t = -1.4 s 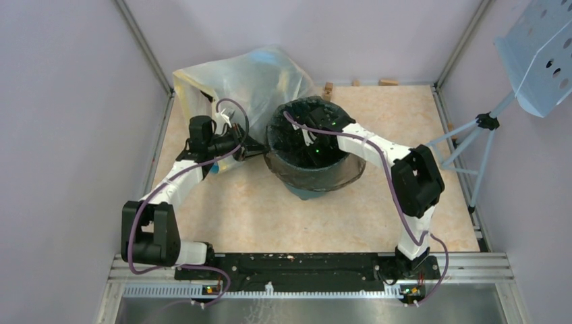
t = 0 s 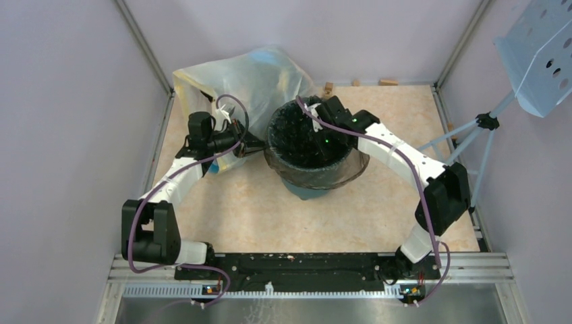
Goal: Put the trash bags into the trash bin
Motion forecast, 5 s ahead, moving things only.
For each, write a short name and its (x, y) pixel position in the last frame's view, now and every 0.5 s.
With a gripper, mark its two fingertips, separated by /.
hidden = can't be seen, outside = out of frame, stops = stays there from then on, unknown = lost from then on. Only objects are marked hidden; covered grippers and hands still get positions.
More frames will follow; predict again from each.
robot's left gripper: (269, 145)/(269, 144) (269, 144)/(269, 143) (269, 144)/(269, 144) (268, 143)/(269, 142) (259, 153)/(265, 145) (248, 168)/(260, 156) (243, 183)/(258, 173) (228, 175)/(246, 168) (211, 165)/(234, 161) (204, 169)/(226, 167) (210, 154)/(233, 156)
robot's right gripper: (321, 158)/(321, 158) (312, 172)/(312, 171) (311, 180)/(311, 180) (310, 173)/(311, 172) (307, 135)/(322, 129) (365, 127)/(393, 130) (379, 175)/(404, 180) (376, 174)/(403, 179) (390, 163)/(417, 169) (385, 158)/(411, 161) (383, 154)/(409, 157)

